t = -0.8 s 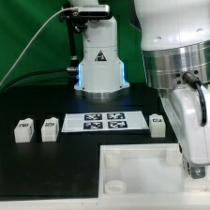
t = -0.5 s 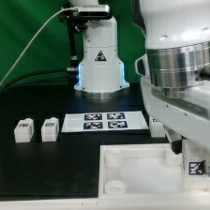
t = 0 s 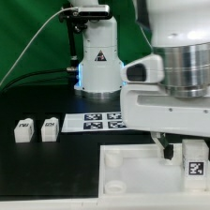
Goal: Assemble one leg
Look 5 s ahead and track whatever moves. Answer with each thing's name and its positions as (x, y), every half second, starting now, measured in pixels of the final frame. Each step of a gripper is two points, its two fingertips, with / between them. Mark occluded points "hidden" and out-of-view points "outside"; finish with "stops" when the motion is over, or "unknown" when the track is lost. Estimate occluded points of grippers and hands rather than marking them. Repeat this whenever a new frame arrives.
robot gripper: (169, 158)/(208, 166) (178, 160)/(208, 161) (183, 157)/(208, 164) (191, 154)/(205, 168) (191, 153)/(207, 174) (182, 153)/(208, 173) (171, 159)/(208, 165) (163, 164)/(208, 161) (172, 161)/(202, 167) (178, 157)/(196, 170) (183, 154)/(187, 170)

